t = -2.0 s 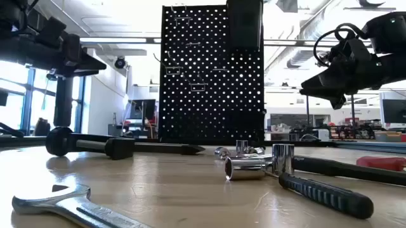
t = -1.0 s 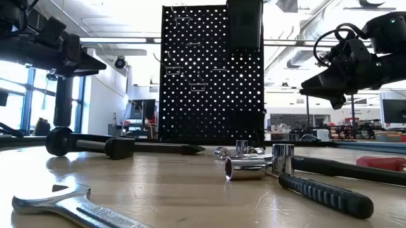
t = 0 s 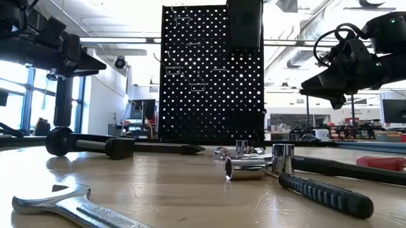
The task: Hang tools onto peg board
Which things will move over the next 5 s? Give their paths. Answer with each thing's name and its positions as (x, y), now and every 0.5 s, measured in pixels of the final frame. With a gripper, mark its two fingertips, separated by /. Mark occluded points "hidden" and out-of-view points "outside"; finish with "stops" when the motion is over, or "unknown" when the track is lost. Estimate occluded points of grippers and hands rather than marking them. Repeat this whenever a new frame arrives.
robot's right gripper: (301, 86)/(300, 92) (301, 86)/(300, 92) (301, 86)/(300, 92) (301, 87)/(300, 92) (298, 81)/(298, 88) (295, 39)/(295, 45) (293, 12)/(291, 22) (300, 61)/(298, 68) (288, 40)/(282, 52) (285, 24)/(276, 38) (279, 40)/(269, 54)

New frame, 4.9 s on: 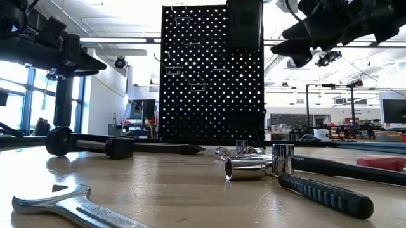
medium chrome socket: (242, 148) (242, 148) (242, 148) (242, 148) (242, 148) (242, 148) (242, 148) (242, 148) (241, 147) (237, 143) (226, 125)
robot's left gripper: (101, 66)/(107, 62) (101, 66)/(107, 62) (101, 66)/(107, 62) (104, 64)/(109, 56) (113, 66)/(110, 52) (127, 78)/(122, 67) (164, 76)/(159, 69) (172, 92)/(168, 86) (172, 90)/(169, 84) stops
robot's right gripper: (281, 37)/(271, 51) (264, 51)/(255, 64) (255, 66)/(247, 77) (269, 44)/(254, 61) (295, 62)/(276, 76) (274, 90)/(266, 98) (251, 121)/(245, 123) (240, 147)/(237, 143) (240, 150)/(239, 148) (238, 148)/(237, 147) (231, 139)/(231, 139)

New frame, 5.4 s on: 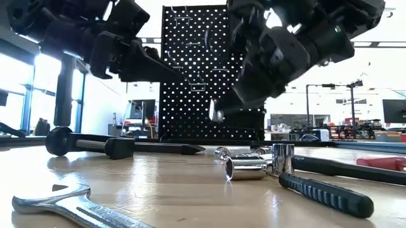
medium chrome socket: (216, 111) (196, 80) (186, 68) (185, 65) (188, 69) (189, 70) (182, 62) (182, 62) (184, 64) (187, 66) (188, 67)
large chrome socket: (246, 168) (246, 168) (246, 168) (246, 168) (246, 168) (247, 169) (249, 170) (251, 171) (254, 172) stops
robot's left gripper: (186, 70)/(181, 71) (185, 54)/(177, 64) (188, 40)/(180, 53) (197, 52)/(189, 68) (200, 61)/(195, 75) (198, 66)/(195, 73) (199, 59)/(196, 70) (200, 51)/(197, 66) (198, 47)/(193, 65) (200, 41)/(192, 62) (199, 39)/(191, 60)
robot's right gripper: (214, 107)/(214, 109) (194, 75)/(195, 78) (184, 60)/(184, 64) (183, 57)/(183, 62) (186, 66)/(187, 70) (187, 66)/(187, 70) (183, 58)/(183, 63) (183, 58)/(183, 62) (185, 61)/(185, 66) (187, 67)/(188, 71) (188, 62)/(188, 67)

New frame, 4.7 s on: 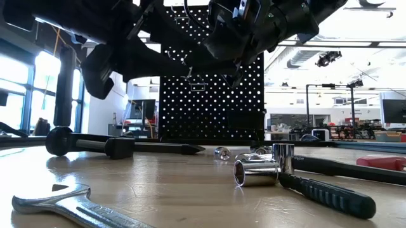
medium chrome socket: (188, 68) (187, 67) (187, 66) (191, 54) (197, 38) (210, 20) (222, 28) (226, 26) (225, 16) (226, 10) (233, 14)
robot's left gripper: (199, 39)/(191, 61) (199, 40)/(192, 57) (197, 45)/(193, 56) (198, 43)/(194, 53) (202, 22)/(201, 32) (213, 2)/(216, 9) (226, 20)/(228, 17) (230, 21)/(228, 10) (229, 11)/outside (230, 4)/outside (237, 11)/outside
robot's right gripper: (187, 66)/(188, 70) (188, 62)/(188, 67) (188, 62)/(188, 67) (188, 55)/(188, 70) (208, 27)/(208, 42) (240, 26)/(239, 36) (255, 24)/(254, 22) (243, 28)/(244, 21) (234, 18)/(235, 12) (225, 11)/(226, 7) (224, 14)/(225, 11)

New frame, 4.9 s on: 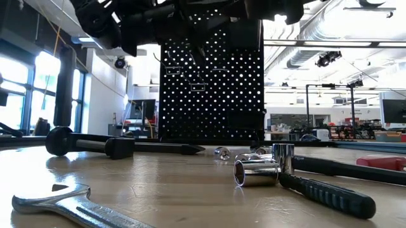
medium chrome socket: (233, 13) (233, 22) (251, 34) (256, 60) (250, 87) hidden hidden hidden hidden hidden hidden
small chrome socket: (222, 153) (222, 153) (222, 153) (222, 153) (222, 153) (223, 153) (224, 153) (226, 153) (228, 153) (233, 153) hidden
robot's left gripper: (237, 9)/outside (237, 18)/(235, 6) (232, 23)/(227, 3) (212, 56)/(210, 48) (194, 79)/(186, 76) (206, 104)/(201, 103) (215, 115)/(213, 114) (211, 119)/(212, 119) (211, 131)/(215, 132) (234, 138)/(241, 142) (229, 149)/(236, 154)
robot's right gripper: (224, 13)/(225, 10) (225, 22)/(226, 20) (239, 30)/(240, 29) (248, 62)/(249, 62) (238, 89)/(240, 88) (240, 100)/(242, 99) (240, 103)/(242, 103) (239, 105)/(243, 104) (236, 104)/(241, 103) (240, 104)/(244, 101) (241, 94)/(245, 90)

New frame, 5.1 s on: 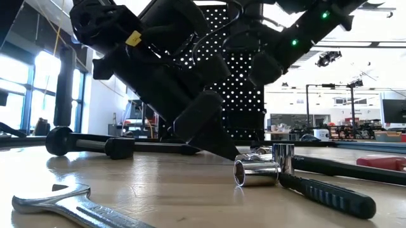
small chrome socket: hidden hidden (248, 94) (251, 44) (249, 28) (247, 27) (246, 26) (245, 23) (249, 30) (250, 47) (251, 65)
robot's left gripper: (229, 151)/(234, 155) (233, 148)/(235, 150) (248, 105)/(250, 102) (256, 31)/(255, 22) (255, 22)/(254, 13) (255, 23)/(253, 13) (254, 21)/(252, 11) (255, 24)/(251, 5) (251, 35)/(246, 15) (238, 59)/(236, 44) (208, 84)/(206, 76)
robot's right gripper: (241, 89)/(245, 85) (255, 70)/(255, 68) (275, 50)/(272, 47) (266, 31)/(262, 22) (255, 29)/(252, 22) (243, 39)/(242, 33) (241, 36)/(241, 33) (242, 33)/(242, 30) (246, 33)/(247, 29) (255, 40)/(255, 37) (254, 68)/(255, 66)

